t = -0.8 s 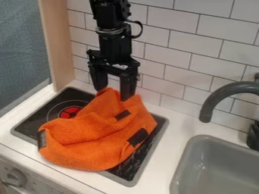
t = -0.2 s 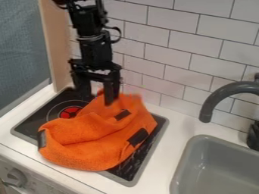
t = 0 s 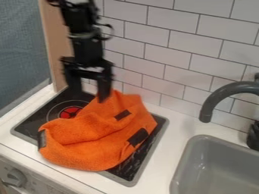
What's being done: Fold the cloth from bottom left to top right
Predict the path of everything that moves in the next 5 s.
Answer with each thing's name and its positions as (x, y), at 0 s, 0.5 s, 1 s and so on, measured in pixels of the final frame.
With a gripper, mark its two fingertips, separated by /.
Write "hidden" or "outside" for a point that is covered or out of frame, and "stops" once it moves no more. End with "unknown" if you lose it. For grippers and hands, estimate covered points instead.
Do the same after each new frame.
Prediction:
orange cloth: (100, 132) (100, 132) (100, 132) (100, 132) (99, 132) (99, 132) (99, 132) (98, 129) (102, 124) (107, 120) (111, 119)
black robot gripper: (76, 95)/(102, 102) (26, 105)/(58, 105) (6, 119)/(42, 121) (10, 133)/(42, 137) (15, 142)/(43, 147) (26, 143)/(44, 148) (35, 146)/(43, 148) (36, 135)/(40, 136) (41, 113)/(45, 115) (64, 94)/(68, 95) (88, 85)/(92, 86)

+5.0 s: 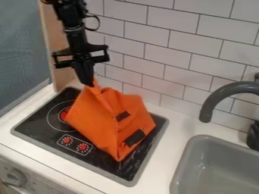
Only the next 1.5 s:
black robot gripper: (88, 85)/(92, 86) (99, 92)/(103, 93) (95, 96)/(107, 96) (88, 99)/(111, 99)

